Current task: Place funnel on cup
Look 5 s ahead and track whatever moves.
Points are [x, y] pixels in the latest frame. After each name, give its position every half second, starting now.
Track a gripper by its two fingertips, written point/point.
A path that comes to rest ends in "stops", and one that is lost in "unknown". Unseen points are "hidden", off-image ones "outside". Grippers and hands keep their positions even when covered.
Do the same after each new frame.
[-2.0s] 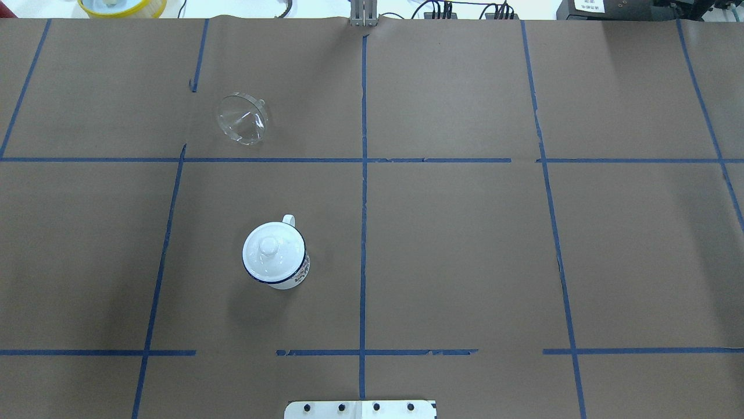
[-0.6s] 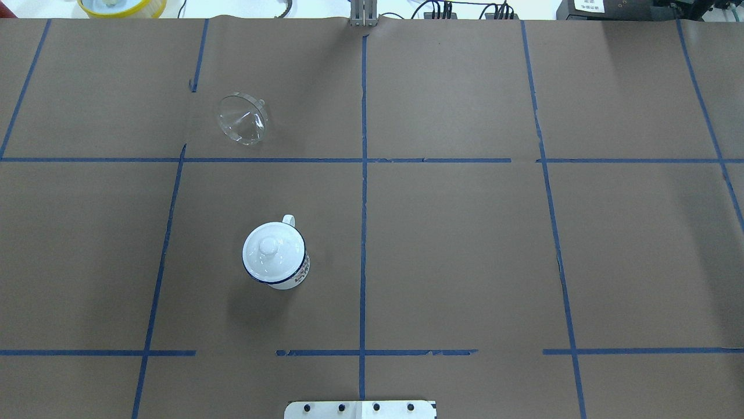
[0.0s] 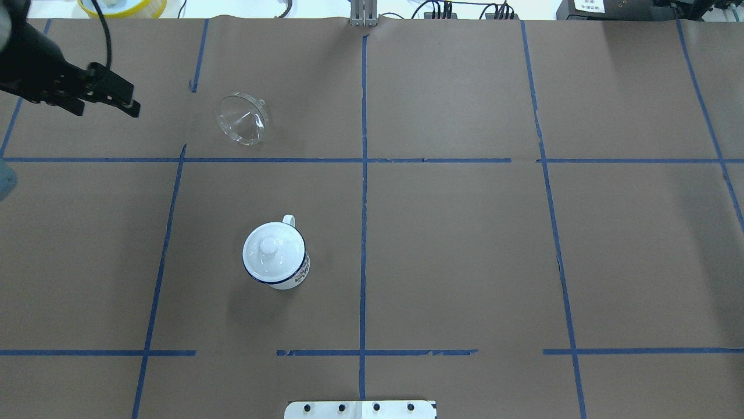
white round lid with knob: [273, 251] [273, 251] [273, 251] [273, 251] [273, 251] [273, 251] [273, 251] [269, 242] [240, 222] [206, 224] [202, 229]
robot's left gripper: [87, 112]/[139, 114] [182, 170]/[233, 171] [219, 204]/[271, 203] [236, 243]/[287, 242] [244, 250]/[286, 249] [254, 251]/[282, 250] [259, 251]/[280, 250] [255, 240]/[275, 239] [226, 219]/[246, 219] [175, 225]/[193, 226] [169, 230]/[186, 231]

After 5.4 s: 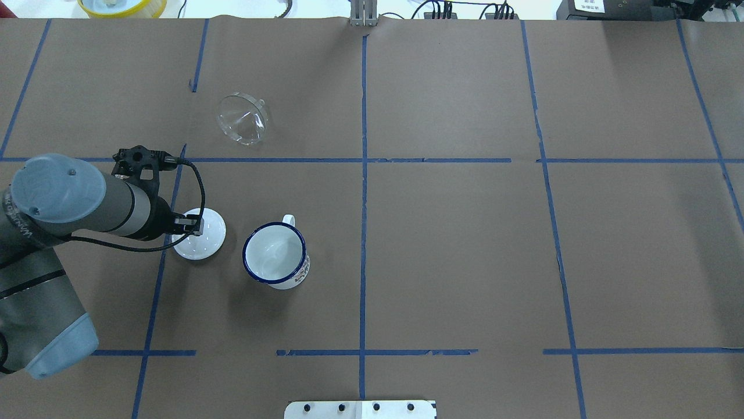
clear glass funnel: [243, 119] [243, 119] [243, 119] [243, 119] [243, 119] [244, 120] [247, 117] [251, 111] [233, 133] [227, 168] [255, 232]
robot's left gripper: [174, 229]/[197, 230] [169, 219]/[214, 222] [189, 173]/[234, 162] [219, 139]/[252, 111] [236, 121]/[263, 89] [245, 119]/[267, 92] [260, 107]/[263, 103] [266, 89]/[269, 86] [254, 103]/[258, 100] [261, 153]/[266, 150] [287, 227]/[292, 226]

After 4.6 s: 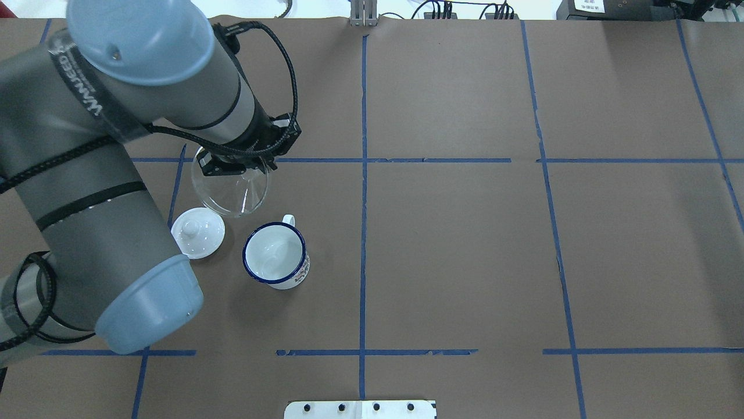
clear glass funnel: [230, 180] [259, 237] [270, 246] stops
robot's left gripper: [267, 169]/[272, 167] [290, 237]/[295, 236] [291, 245]/[296, 245] [294, 248]/[299, 248] [281, 245]/[312, 245] [274, 236]/[327, 237] [262, 187]/[314, 185] [138, 104]/[190, 104] outside/[12, 70] outside outside

